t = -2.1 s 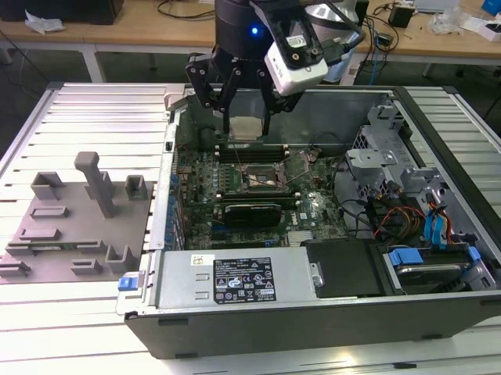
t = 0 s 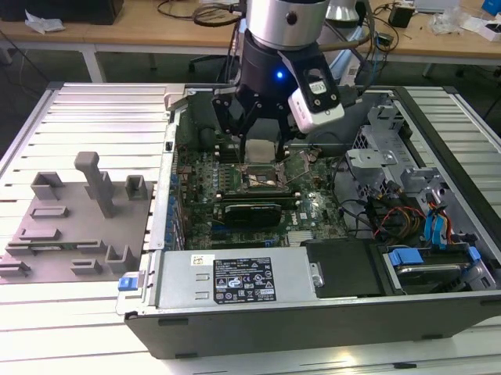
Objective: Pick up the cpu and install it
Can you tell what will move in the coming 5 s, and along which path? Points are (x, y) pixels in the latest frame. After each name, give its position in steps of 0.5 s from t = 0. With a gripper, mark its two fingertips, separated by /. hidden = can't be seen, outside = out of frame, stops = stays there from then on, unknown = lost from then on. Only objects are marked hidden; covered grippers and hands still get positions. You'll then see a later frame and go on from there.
square silver CPU: (260, 152) (263, 158) (265, 162) (266, 166) (267, 169) (268, 172) (268, 176) (268, 175) (266, 165) (265, 161) (265, 159)
gripper: (274, 155)/(244, 154) (277, 163)/(248, 161) (279, 167)/(250, 164) (279, 170)/(251, 168) (280, 172)/(252, 170) (281, 175)/(253, 173) (281, 179)/(254, 177) (280, 179)/(254, 177) (278, 170)/(252, 168) (276, 163)/(251, 162) (277, 163)/(253, 162)

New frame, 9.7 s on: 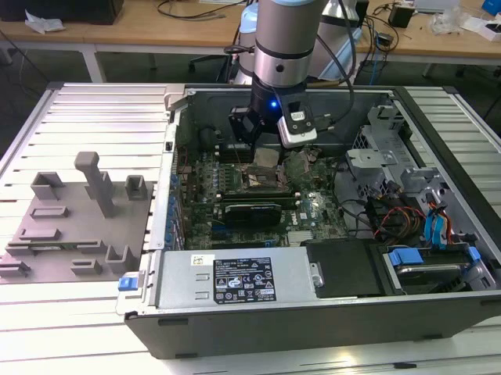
gripper: (278, 162)/(255, 158) (278, 163)/(255, 158) (279, 164)/(256, 157) (279, 164)/(257, 156) (279, 165)/(258, 156) (279, 166)/(259, 156) (279, 167)/(260, 155) (279, 168)/(262, 155) (279, 169)/(263, 155) stops

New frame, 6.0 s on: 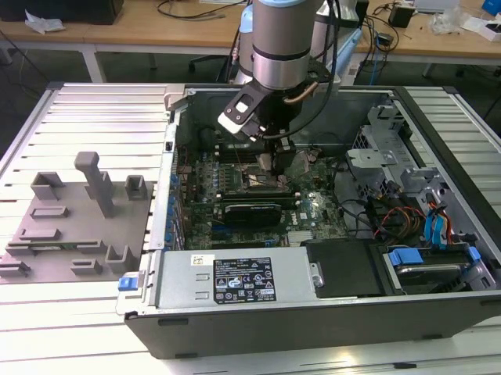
square silver CPU: (269, 162) (269, 163) (269, 163) (268, 163) (267, 165) (266, 165) (265, 165) (264, 166) (263, 166) (263, 169) (262, 171)
gripper: (275, 174)/(270, 156) (274, 176)/(271, 158) (274, 176)/(271, 158) (273, 175)/(269, 158) (271, 176)/(268, 159) (270, 176)/(266, 159) (269, 177)/(265, 160) (268, 177)/(263, 160) (267, 176)/(262, 159) (267, 179)/(262, 162) (266, 183)/(261, 167)

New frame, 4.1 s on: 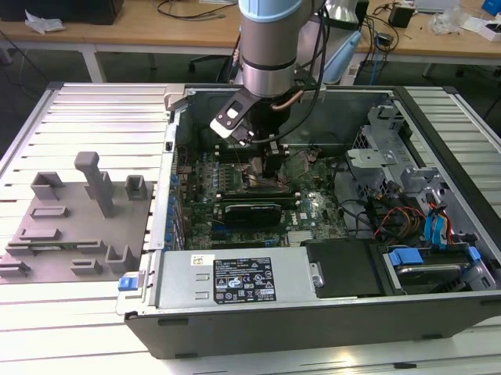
gripper: (267, 176)/(262, 160) (267, 179)/(262, 163) (266, 183)/(261, 167) (265, 185)/(260, 169) stops

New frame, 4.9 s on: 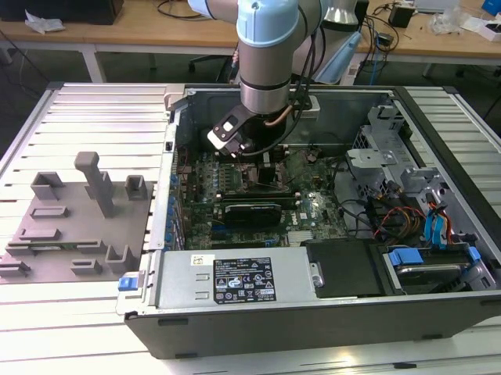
gripper: (263, 186)/(261, 170) (263, 187)/(261, 170) (263, 187)/(261, 170) (263, 187)/(261, 171) (263, 188)/(261, 169) (263, 187)/(261, 168) (264, 183)/(261, 163) (264, 183)/(261, 163) (263, 180)/(262, 167) (263, 175)/(262, 172) (262, 174)/(262, 174)

